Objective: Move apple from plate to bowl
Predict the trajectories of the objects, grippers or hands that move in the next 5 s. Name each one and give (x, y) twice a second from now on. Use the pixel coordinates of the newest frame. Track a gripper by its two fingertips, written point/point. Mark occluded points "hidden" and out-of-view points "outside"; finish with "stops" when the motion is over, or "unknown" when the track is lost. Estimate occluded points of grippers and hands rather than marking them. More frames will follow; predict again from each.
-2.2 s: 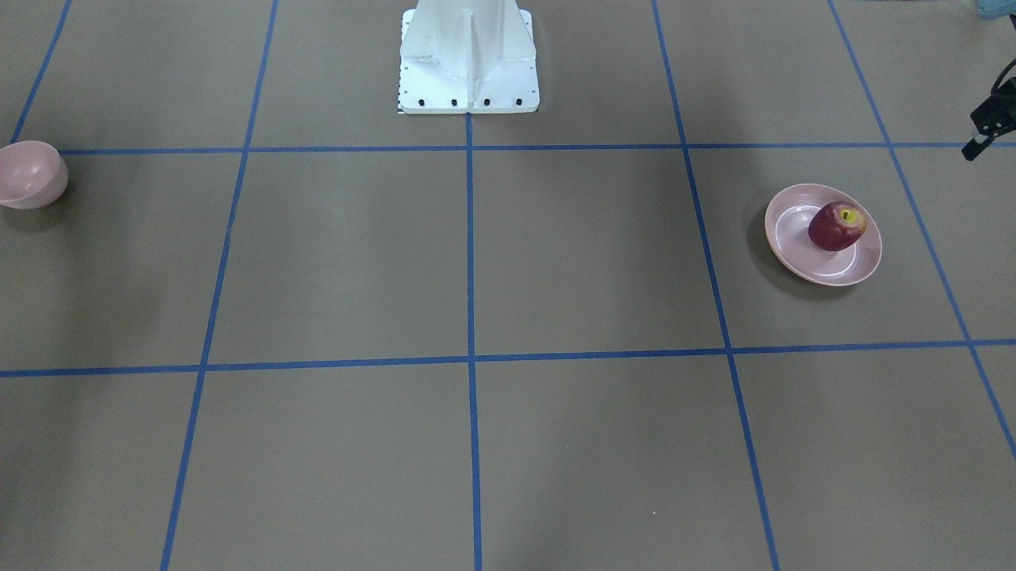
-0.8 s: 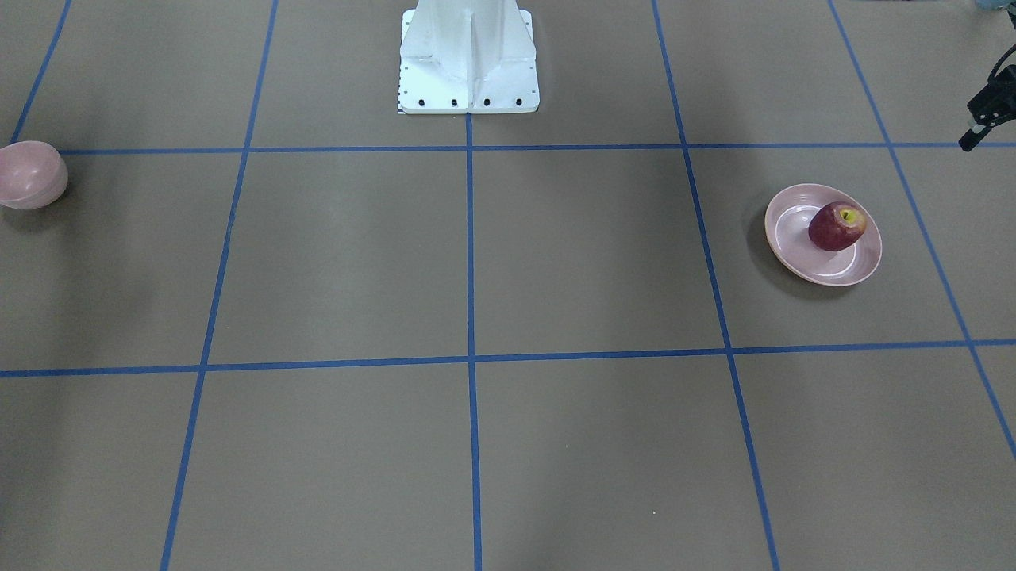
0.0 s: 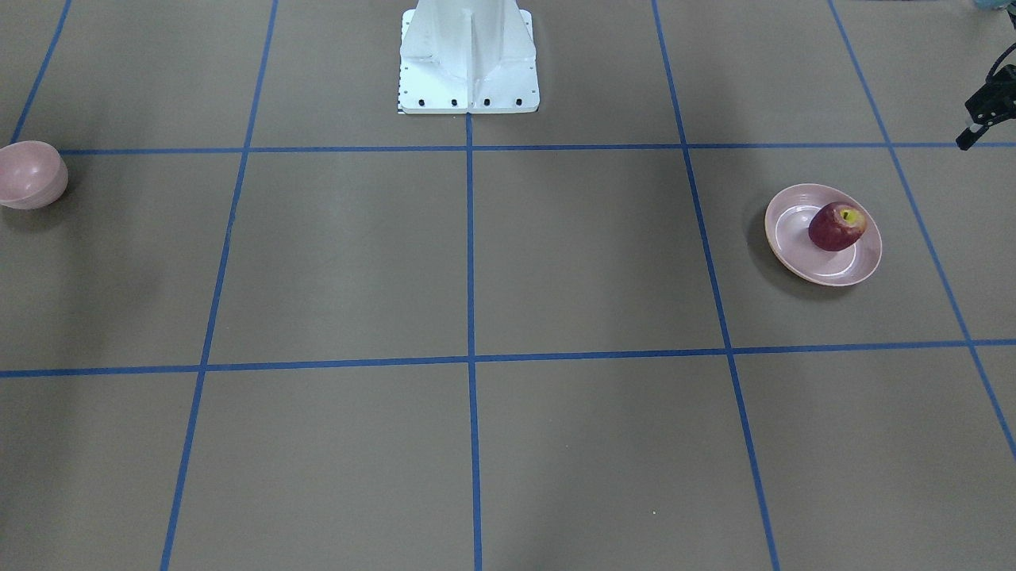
small pink bowl: (30, 174) (30, 174) (30, 174) (30, 174) (30, 174) (35, 176) (53, 180) (107, 195) (243, 239) (379, 284) (445, 300)
robot's left gripper: outside/(963, 148) outside/(964, 149) outside/(964, 149) outside/(964, 150) outside/(964, 150) outside/(964, 153) outside/(964, 156) outside/(966, 162) outside/(965, 166) outside/(964, 178) outside/(961, 178)
robot's right gripper: outside outside outside (9, 176)/outside (19, 175)/outside (13, 181)/outside (10, 187)/(8, 188) (57, 212)/(54, 213) (202, 256)/(199, 257) (352, 289)/(349, 289) (421, 303)/(418, 303)

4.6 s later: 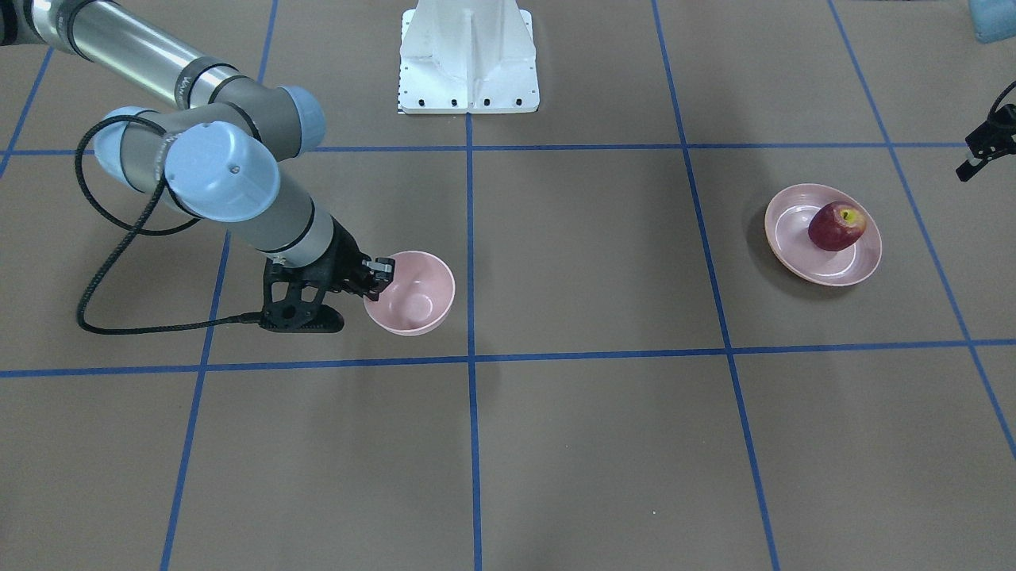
small pink bowl: (410, 293) (455, 302) (464, 311) (469, 320) (473, 329) stops
red apple: (837, 227) (837, 227) (837, 227) (837, 227) (837, 227) (837, 227) (837, 227) (837, 227) (836, 227) (836, 227) (815, 227)
robot's left gripper: outside/(963, 178) outside/(961, 178) outside/(958, 178) (1008, 188)/(950, 179) (980, 191)/(923, 182) (901, 208)/(846, 201) (874, 219)/(821, 210) (877, 224)/(824, 216) (870, 223)/(818, 216) (859, 228)/(811, 220) (850, 224)/(808, 216)
robot's right gripper: (372, 294)/(369, 294) (426, 303)/(423, 303) (436, 310)/(433, 310) (438, 326)/(435, 326) (442, 331)/(426, 331) (414, 315)/(357, 315) (401, 311)/(344, 312) (364, 306)/(307, 306) (351, 305)/(295, 304) (347, 306)/(290, 305) (340, 308)/(284, 307)

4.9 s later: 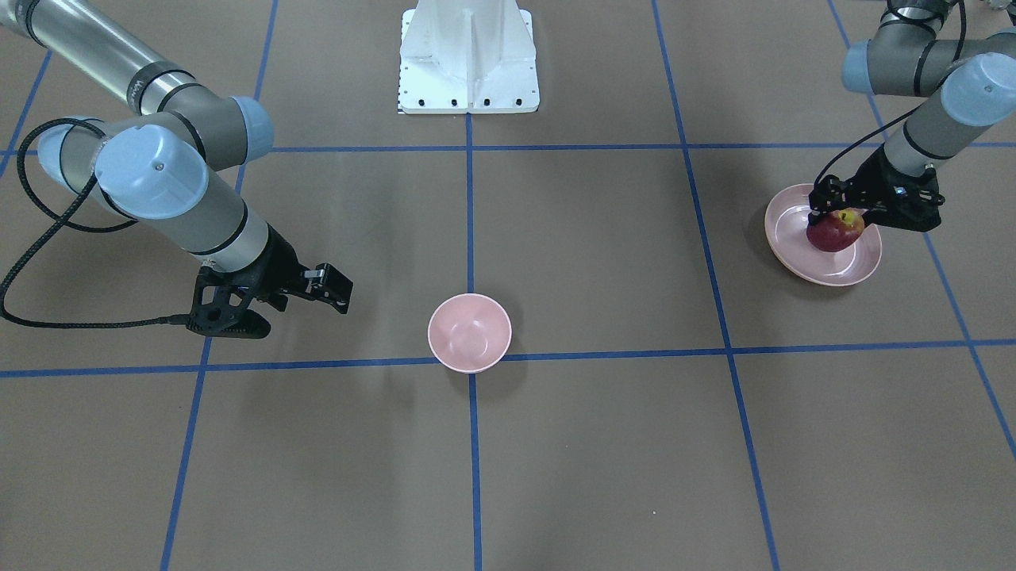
red apple: (835, 227) (743, 228) (653, 230) (585, 266) (517, 303) (467, 330) stops
robot's left gripper: (852, 228)/(810, 220) (824, 209)/(779, 201) (672, 226)/(621, 225) (526, 283)/(472, 288) (488, 320)/(435, 324) (492, 324)/(441, 328) (490, 318)/(440, 323) (494, 317)/(442, 321) (498, 314)/(438, 319) (580, 253)/(518, 253) (780, 193)/(715, 184)
robot's right gripper: (342, 308)/(286, 307) (285, 298)/(228, 297) (94, 274)/(31, 280) (30, 256)/outside stops

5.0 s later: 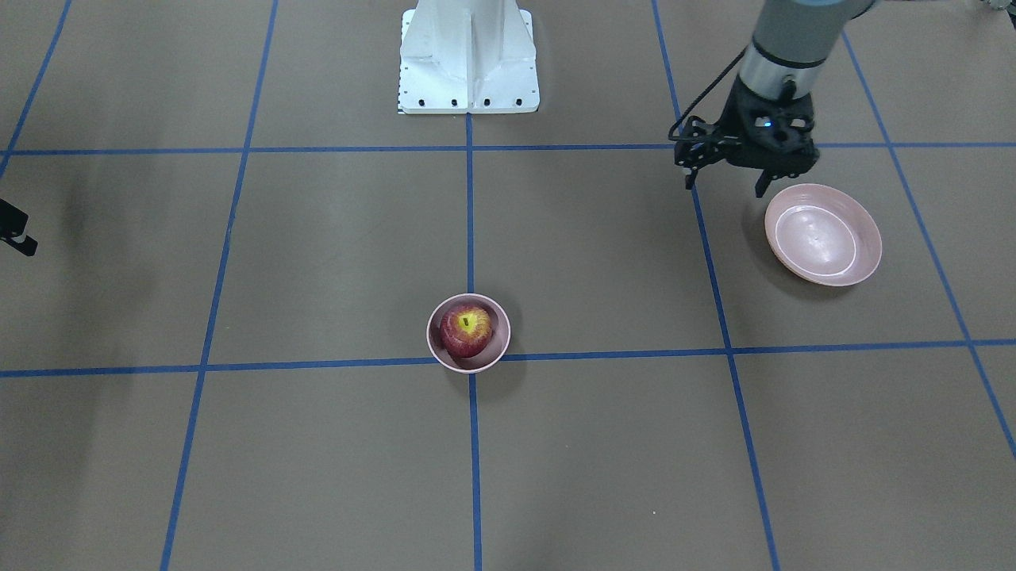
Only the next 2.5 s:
robot's left gripper: (790, 193)/(725, 184) (932, 227)/(871, 208) (953, 231)/(895, 214) (956, 232)/(896, 215) (969, 174)/(905, 162) (977, 194)/(912, 182)

